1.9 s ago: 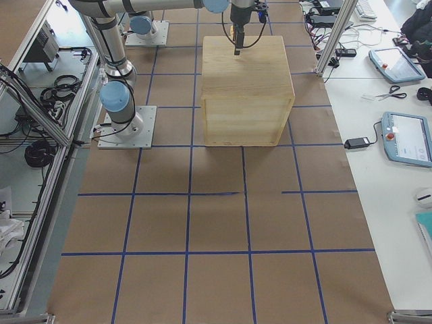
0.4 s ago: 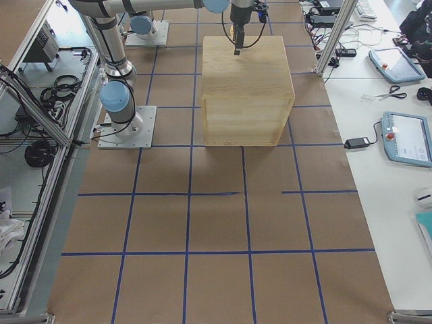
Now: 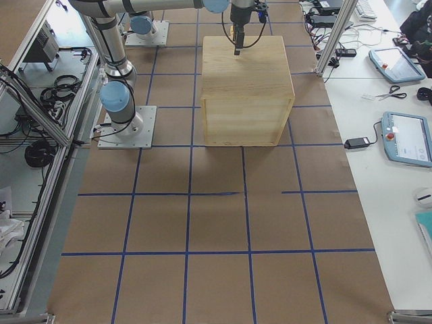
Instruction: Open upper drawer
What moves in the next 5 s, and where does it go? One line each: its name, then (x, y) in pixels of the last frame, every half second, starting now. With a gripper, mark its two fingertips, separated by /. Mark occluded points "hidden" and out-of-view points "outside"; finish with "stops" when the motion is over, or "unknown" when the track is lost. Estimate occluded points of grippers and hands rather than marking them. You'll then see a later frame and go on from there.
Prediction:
robot's left gripper: outside outside (239, 2)/(238, 8) (241, 12)/(241, 18) (243, 22)/(244, 27) (243, 30)/(245, 35) (241, 35)/(243, 40) (239, 39)/(240, 43) (240, 41)/(241, 46) (239, 44)/(240, 49) (239, 46)/(240, 51)

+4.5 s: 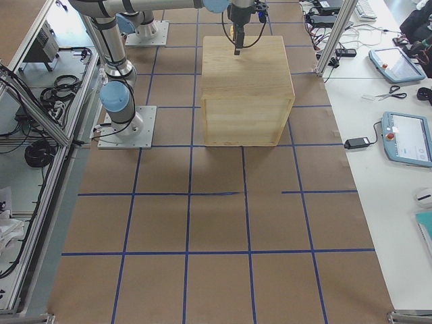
robot's left gripper: (239, 44)/(240, 49) (239, 46)/(240, 51) (240, 45)/(241, 50) (241, 46)/(241, 51) (242, 45)/(242, 51) (243, 44)/(243, 50) (243, 43)/(244, 49) (245, 41)/(244, 48) (246, 39)/(246, 46) (248, 36)/(247, 43) (248, 33)/(248, 40)

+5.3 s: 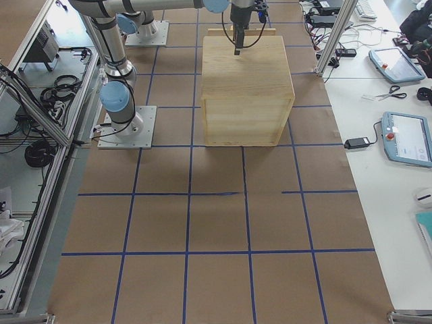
wooden upper drawer: (244, 57) (243, 54) (243, 52) (243, 50) (243, 47) stops
robot's left gripper: (249, 32)/(248, 40) (250, 30)/(250, 37) (251, 27)/(250, 35) (251, 25)/(250, 33) (252, 23)/(251, 31) (253, 21)/(252, 29) (252, 19)/(251, 27) (247, 3)/(247, 12) outside outside outside

